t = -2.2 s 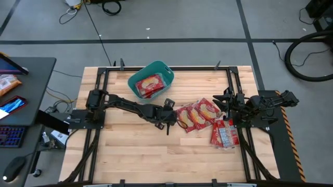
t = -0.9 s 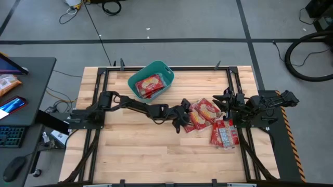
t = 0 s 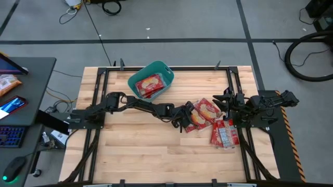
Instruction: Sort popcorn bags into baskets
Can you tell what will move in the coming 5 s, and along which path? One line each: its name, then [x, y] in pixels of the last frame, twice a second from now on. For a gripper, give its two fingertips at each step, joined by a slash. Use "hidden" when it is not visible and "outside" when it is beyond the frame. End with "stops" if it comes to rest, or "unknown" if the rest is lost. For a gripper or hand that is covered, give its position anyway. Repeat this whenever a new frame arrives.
red popcorn bag: [197, 116] [196, 115] [183, 103] [164, 84] [149, 82] [149, 83] stops
red popcorn bag: [185, 119] [185, 117] [185, 117] [185, 117] [185, 117] [185, 117] [185, 117] [185, 117] [186, 117] [185, 114] [180, 107]
robot's left gripper: [192, 113]/[189, 116] [190, 113]/[190, 113] [179, 102]/[179, 102] [159, 87]/[159, 87] [145, 85]/[146, 85] [147, 82]/[149, 87] [174, 100]/[173, 106] [179, 114]/[176, 119] [182, 116]/[179, 120] [179, 117]/[179, 117] [178, 107]/[177, 107]

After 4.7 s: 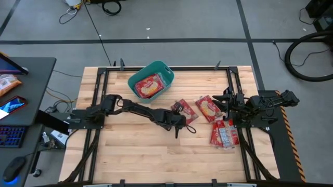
red popcorn bag: [184, 113] [178, 104] [171, 95] [156, 87] [148, 84] stops
robot's left gripper: [178, 113]/[178, 114] [177, 106]/[177, 106] [167, 93]/[167, 93] [145, 83]/[145, 83] [143, 83]/[143, 83] [151, 88]/[152, 91] [164, 87]/[165, 93] [181, 95]/[180, 101] [188, 102]/[188, 108] [193, 115]/[191, 120] [186, 119]/[185, 122]

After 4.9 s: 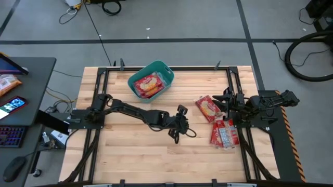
red popcorn bag: [209, 109] [209, 109] [209, 109] [209, 109] [209, 109] [209, 109] hidden hidden hidden hidden [188, 110]
red popcorn bag with white label: [227, 133] [227, 133] [227, 133] [227, 133] [227, 133] [223, 132] [205, 129] [187, 126] [176, 124] stops
red popcorn bag: [221, 133] [221, 133] [221, 133] [221, 133] [221, 133] [217, 133] [200, 131] [183, 130] [172, 129] stops
robot's left gripper: [188, 119]/[187, 122] [172, 117]/[172, 119] [163, 113]/[163, 115] [159, 114]/[160, 117] [159, 115]/[159, 117] [159, 115]/[159, 117] [159, 115]/[159, 117] [159, 119]/[159, 121] [156, 119]/[155, 121] [156, 118]/[156, 121] [162, 119]/[162, 124]
robot's right gripper: [213, 100]/[213, 97] [216, 98]/[215, 94] [202, 107]/[203, 103] [199, 117]/[199, 114] [217, 128]/[219, 125] [220, 134]/[221, 131] [183, 129]/[183, 125] [197, 108]/[199, 105] [197, 111]/[199, 109] [183, 112]/[184, 109] [197, 103]/[198, 100]

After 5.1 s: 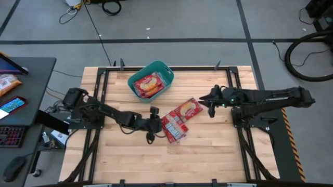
red popcorn bag: [188, 110] [188, 110] [188, 110] [188, 110] [189, 109] [189, 109] [190, 108] [193, 107] stops
red popcorn bag with white label: [174, 125] [174, 125] [174, 125] [174, 125] [175, 125] [175, 125] [176, 123] [176, 120] [175, 117] [172, 99] [160, 84]
red popcorn bag: [172, 129] [172, 129] [173, 129] [173, 129] [173, 129] [173, 129] [173, 125] [172, 122] stops
robot's left gripper: [164, 120]/[163, 125] [166, 122]/[165, 127] [168, 122]/[167, 127] [174, 120]/[173, 125] [173, 127]/[171, 131] [172, 127]/[170, 131] [171, 122]/[169, 126] [170, 119]/[169, 121] [171, 115]/[171, 115] [166, 99]/[166, 99] [155, 85]/[155, 85]
robot's right gripper: [199, 102]/[199, 99] [206, 99]/[207, 96] stops

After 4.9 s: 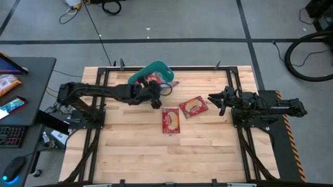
red popcorn bag with white label: [163, 85] [148, 81] [148, 81] [147, 81] [147, 81] [147, 81] [147, 81] [147, 81] hidden hidden [146, 81]
red popcorn bag: [171, 121] [171, 121] [171, 121] [171, 121] [171, 121] [171, 120] [171, 108] [156, 85] [150, 78] stops
robot's left gripper: [158, 87]/[158, 87] [141, 82]/[142, 83] [155, 86]/[157, 90] [165, 110]/[163, 114] [167, 118]/[162, 122] [167, 121]/[165, 122] [167, 113]/[167, 113] [154, 90]/[154, 90] [147, 84]/[147, 85] [145, 78]/[148, 83] [168, 86]/[169, 91]

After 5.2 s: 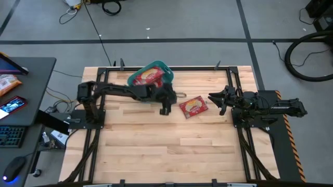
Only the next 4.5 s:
red popcorn bag: [194, 106] [194, 106] [194, 106] [193, 106] [189, 106] [181, 104] [171, 95] [161, 81] [157, 71] [152, 73]
robot's left gripper: [175, 96]/[174, 102] [181, 107]/[180, 112] [186, 112]/[184, 116] [183, 110]/[182, 112] [180, 108]/[180, 108] [177, 104]/[177, 104] [174, 96]/[174, 96] [166, 80]/[166, 80] [162, 62]/[162, 62] [148, 70]/[148, 70]

